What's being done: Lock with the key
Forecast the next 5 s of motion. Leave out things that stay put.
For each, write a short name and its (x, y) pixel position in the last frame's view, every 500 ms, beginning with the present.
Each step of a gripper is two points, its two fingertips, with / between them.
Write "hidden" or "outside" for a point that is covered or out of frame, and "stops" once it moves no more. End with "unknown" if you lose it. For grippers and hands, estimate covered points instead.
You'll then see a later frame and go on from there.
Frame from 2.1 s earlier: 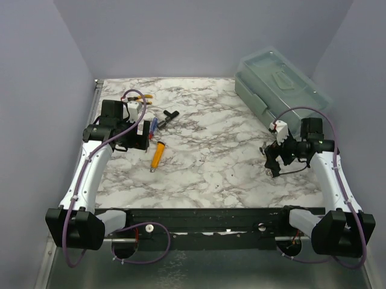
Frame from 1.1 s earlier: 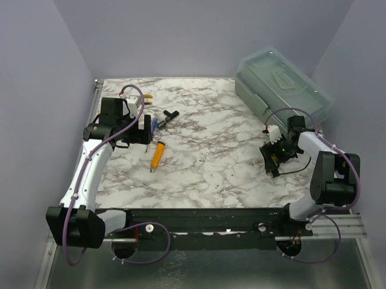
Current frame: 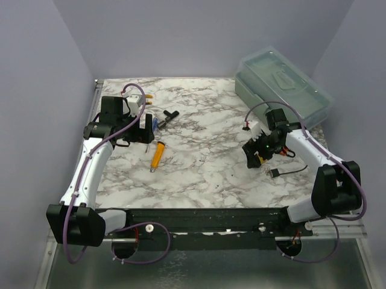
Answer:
yellow padlock: (261, 159) hidden hidden hidden (216, 149) (216, 149) (215, 148) (213, 146) (212, 146) (210, 144) (204, 139)
small spare key: hidden hidden (252, 157) (234, 156) (220, 157) (220, 155) (221, 151) (220, 152) (219, 154) (219, 154) hidden
robot's left gripper: (134, 134)/(154, 137) (133, 133)/(153, 137) (133, 133)/(153, 138) (133, 134)/(153, 138) (133, 134)/(153, 138) (134, 133)/(154, 137) (134, 133)/(154, 137) (134, 133)/(154, 137) (134, 132)/(154, 137) (136, 126)/(156, 133) (159, 120)/(169, 140)
robot's right gripper: (248, 167)/(260, 155) (261, 174)/(273, 164) (257, 162)/(266, 154) (226, 159)/(230, 145) (216, 151)/(226, 140) (215, 156)/(228, 151) (203, 148)/(213, 141) (210, 151)/(216, 138) (212, 153)/(216, 139) (214, 151)/(217, 143) (205, 142)/(206, 135)

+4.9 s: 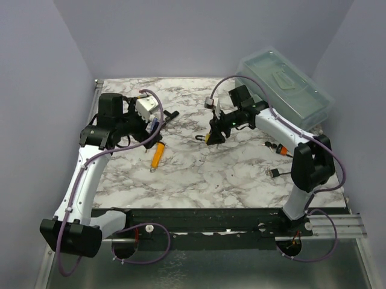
yellow padlock: (204, 138) (203, 140) (203, 141) (203, 143) (205, 142) (208, 141) (209, 142) stops
small spare key: hidden (214, 147) (215, 148) (215, 149) hidden hidden hidden (222, 155) stops
robot's left gripper: (148, 120)/(162, 137) (187, 129)/(188, 147) (196, 139)/(195, 153) (196, 145)/(196, 146) (194, 146)/(194, 147) (198, 146)/(198, 147) (201, 145)/(201, 146) (201, 147)/(201, 148) (194, 139)/(197, 148) (197, 146)/(198, 149) (199, 148)/(200, 148)
robot's right gripper: (207, 143)/(209, 136) (204, 144)/(204, 140) (204, 145)/(203, 141) (204, 145)/(203, 141) (213, 139)/(213, 126) (216, 147)/(213, 128) (211, 154)/(208, 141) (210, 152)/(209, 144) stops

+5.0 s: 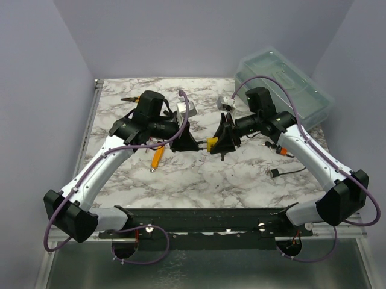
yellow padlock: (209, 144) (210, 144) (210, 146) (210, 146) (209, 144) (209, 144) (208, 143) (207, 143) (207, 143) (205, 144) (199, 148)
small spare key: (223, 157) (223, 156) (223, 158) (222, 158) (222, 157) (221, 156) (219, 155) (219, 155) (220, 154) (216, 155) (210, 157)
robot's left gripper: (200, 148)/(200, 148) (201, 148)/(201, 148) (203, 148)/(203, 149) (203, 149)/(203, 149) (204, 149)/(204, 149) (205, 148)/(205, 148) (200, 146)/(200, 146) (196, 138)/(199, 146) (200, 136)/(204, 147) (203, 144)/(203, 144) (195, 149)/(195, 150)
robot's right gripper: (209, 151)/(208, 145) (210, 151)/(209, 145) (210, 152)/(209, 147) (209, 152)/(208, 147) (207, 151)/(206, 147) (207, 151)/(206, 146) (207, 150)/(206, 144) (207, 150)/(206, 144) (207, 149)/(205, 143) (209, 150)/(206, 141) (220, 140)/(218, 132)

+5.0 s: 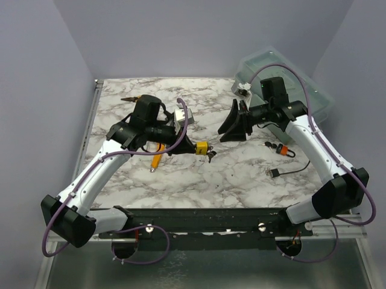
yellow padlock: (199, 148) (199, 148) (199, 149) (199, 151) (190, 154) (188, 153) (190, 150) (191, 149) (189, 150) (168, 137) (144, 122)
black-headed key: (212, 151) (212, 151) (212, 152) (212, 154) (202, 157) (200, 157) (202, 154) (203, 154) (201, 154) (180, 140) (154, 123)
small spare key: (210, 157) (210, 157) (210, 158) (211, 160) (201, 157) (200, 154) (202, 151) hidden (206, 151) (193, 160) (175, 174)
robot's left gripper: (195, 149)/(195, 150) (195, 150)/(196, 150) (195, 150)/(196, 151) (194, 152)/(194, 152) (181, 157)/(181, 158) (185, 154)/(185, 154) (187, 152)/(187, 153) (187, 151)/(187, 151) (186, 151)/(186, 152) (172, 138)/(172, 139) (140, 120)/(141, 120)
robot's right gripper: (221, 139)/(218, 131) (212, 147)/(210, 141) (209, 150)/(208, 147) (211, 149)/(211, 148) (223, 142)/(223, 141) (208, 157)/(207, 145) (202, 156)/(201, 145) (200, 152)/(200, 151) (205, 151)/(205, 151) (213, 153)/(213, 152) (185, 178)/(185, 177)

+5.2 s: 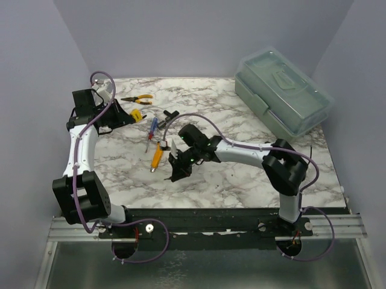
yellow padlock: (134, 116) (133, 115) (145, 122) (174, 138) (195, 152) (200, 160) (203, 165) (205, 167) stops
black-headed key: (144, 117) (144, 116) (157, 124) (187, 144) (209, 160) (213, 168) (216, 170) stops
small spare key: (168, 179) (165, 184) (168, 187) stops
robot's left gripper: (133, 119)/(134, 119) (131, 116)/(132, 116) (139, 118)/(140, 118) (174, 130)/(174, 130) (194, 158)/(194, 158) (196, 162)/(196, 162) (200, 167)/(200, 167) (202, 169)/(202, 169) stops
robot's right gripper: (172, 180)/(172, 179) (162, 186)/(163, 184) (159, 172)/(162, 159) (208, 155)/(212, 133) (215, 165)/(218, 139) (214, 169)/(213, 145) (215, 172)/(212, 155) (216, 174)/(213, 161) stops

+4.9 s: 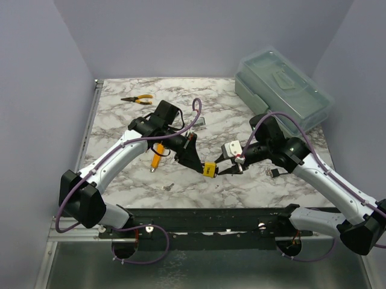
robot's left gripper: (204, 170)/(204, 170) (204, 170)/(204, 170) (204, 171)/(204, 171) (203, 171)/(203, 172) (204, 171)/(204, 171) (204, 171)/(204, 171) (204, 171)/(204, 171) (204, 171)/(204, 171) (203, 171)/(203, 171) (203, 169)/(203, 169) (194, 163)/(194, 163)
robot's right gripper: (217, 173)/(214, 163) (218, 174)/(215, 163) (219, 172)/(216, 164) (219, 171)/(217, 165) (220, 174)/(217, 167) (219, 173)/(218, 170) (219, 173)/(218, 171) (216, 172)/(216, 169) (215, 172)/(215, 169) (213, 169)/(213, 167) (212, 164)/(214, 157)

